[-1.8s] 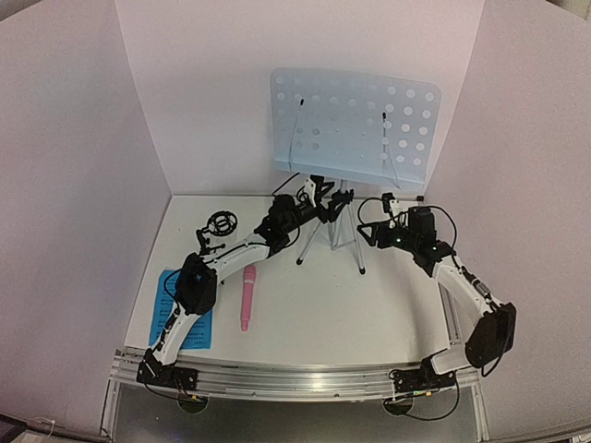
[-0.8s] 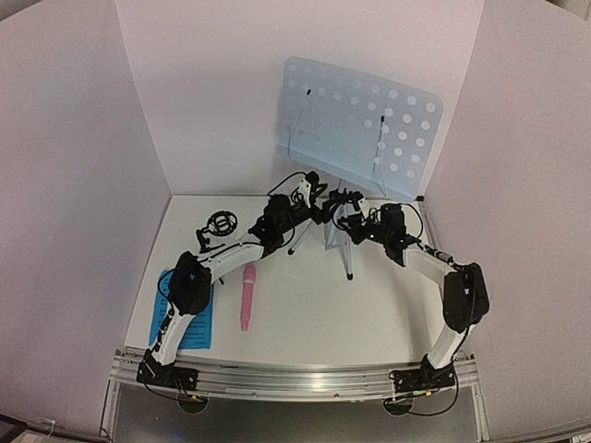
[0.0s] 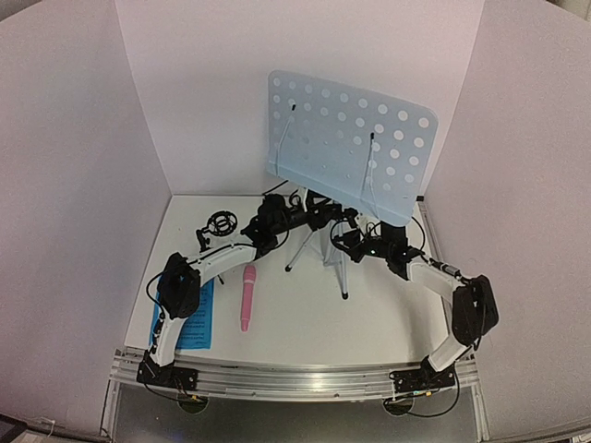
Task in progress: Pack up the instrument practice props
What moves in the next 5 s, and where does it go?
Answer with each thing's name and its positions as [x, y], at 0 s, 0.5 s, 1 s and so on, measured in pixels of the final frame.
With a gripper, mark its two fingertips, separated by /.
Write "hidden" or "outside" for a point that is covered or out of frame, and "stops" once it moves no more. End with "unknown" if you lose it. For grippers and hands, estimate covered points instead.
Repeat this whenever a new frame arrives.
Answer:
light blue music stand: [345, 159] [334, 156] [335, 160] [341, 166] stops
left gripper: [331, 198]/[339, 211] [334, 204]/[337, 215] [335, 210]/[337, 219] [337, 215]/[337, 224] stops
right gripper: [333, 237]/[335, 243] [332, 241]/[333, 246] [334, 236]/[336, 241] [339, 227]/[341, 232] [343, 221]/[344, 225] [345, 227]/[346, 230] [352, 231]/[351, 234] [349, 229]/[348, 231] [346, 227]/[346, 230] [344, 226]/[344, 228] [342, 220]/[342, 224]

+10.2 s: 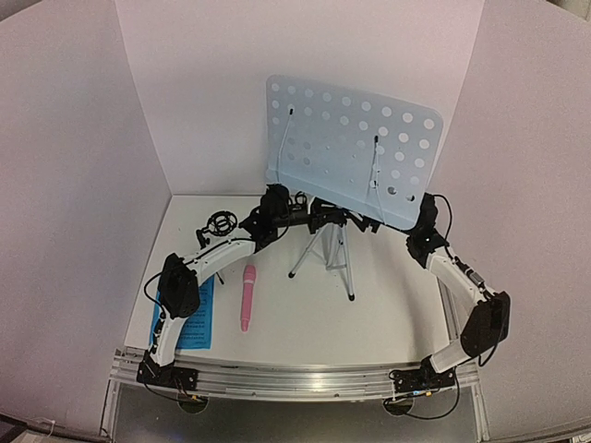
light blue music stand: [348, 162] [350, 162] [351, 161] [353, 152] [353, 146] [348, 158] [350, 155] [354, 153] [347, 159] [338, 158] [348, 151]
left gripper: [343, 209]/[344, 218] [344, 208]/[345, 218] [346, 207]/[346, 218] [346, 199]/[347, 210] [346, 193]/[347, 204] [345, 205]/[346, 215] [347, 201]/[349, 209] [343, 196]/[347, 206] [336, 201]/[342, 210] [328, 201]/[336, 211] [328, 189]/[340, 199]
right gripper: [346, 210]/[346, 214] [344, 223]/[344, 228] [342, 236]/[342, 241] [340, 233]/[340, 238] [338, 228]/[338, 234] [339, 236]/[339, 242] [336, 232]/[336, 237] [333, 232]/[333, 238] [329, 234]/[329, 239] [326, 233]/[326, 237] [330, 228]/[329, 233]

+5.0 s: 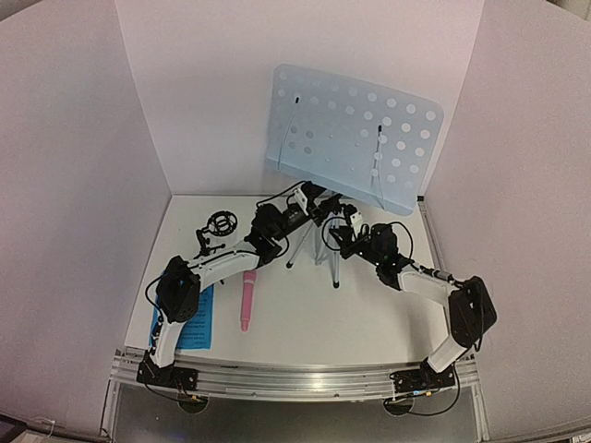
light blue music stand: [348, 151] [343, 151] [336, 152] [331, 153] [333, 152] [323, 143] [319, 137] [316, 131] [320, 129] [330, 160] [337, 199]
left gripper: [328, 189]/[341, 199] [326, 191]/[336, 199] [321, 194]/[330, 200] [318, 196]/[326, 202] [319, 193]/[328, 202] [315, 187]/[323, 195] [312, 182]/[320, 189] [309, 176]/[318, 183] [312, 169]/[322, 175] [330, 193]/[331, 201] [338, 222]/[336, 232]
right gripper: [330, 228]/[329, 233] [328, 227]/[328, 232] [326, 228]/[325, 233] [324, 229]/[323, 234] [325, 227]/[324, 232] [323, 220]/[322, 224] [321, 213]/[320, 218] [319, 206]/[318, 211] [319, 209]/[318, 213] [327, 237]/[325, 242] [331, 265]/[330, 269]

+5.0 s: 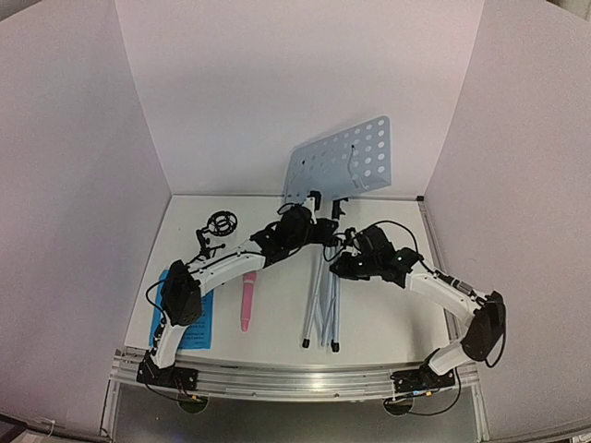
light blue music stand: [337, 199] [342, 235] [336, 243] [331, 239] [330, 236] stops
left gripper: [338, 222]/[336, 232] [333, 241]/[332, 249] [326, 261]/[324, 267] [320, 283]/[318, 288] [320, 283]/[319, 288] [322, 286]/[321, 291] [323, 288]/[322, 293] [324, 287]/[323, 292] [329, 288]/[328, 293] [335, 280]/[333, 285] [281, 245]/[285, 247]
right gripper: [331, 265]/[330, 269] [344, 273]/[342, 279] [339, 277]/[337, 282] [333, 273]/[331, 279] [331, 273]/[329, 278] [329, 272]/[327, 277] [328, 271]/[326, 277] [330, 264]/[329, 269] [334, 260]/[334, 266] [344, 258]/[345, 266] [368, 253]/[369, 265]

